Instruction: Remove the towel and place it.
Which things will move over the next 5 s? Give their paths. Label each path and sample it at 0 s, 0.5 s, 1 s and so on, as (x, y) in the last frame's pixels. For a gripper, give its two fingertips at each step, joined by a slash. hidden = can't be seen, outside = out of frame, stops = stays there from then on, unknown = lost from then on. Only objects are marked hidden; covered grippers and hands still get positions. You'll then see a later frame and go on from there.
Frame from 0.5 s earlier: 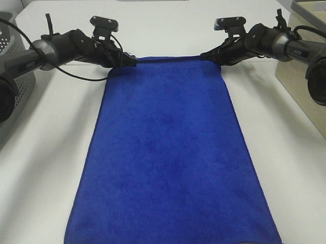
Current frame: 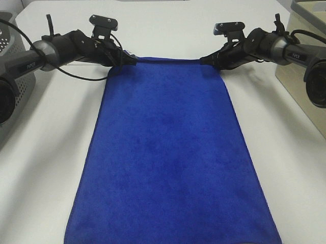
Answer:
left gripper: (137, 59)/(136, 64) (134, 51)/(131, 58) (132, 42)/(127, 52) (109, 28)/(88, 31) (91, 17)/(58, 15) outside outside outside outside outside outside
right gripper: (200, 59)/(201, 64) (204, 50)/(205, 60) (208, 40)/(210, 57) outside outside outside outside outside outside outside outside

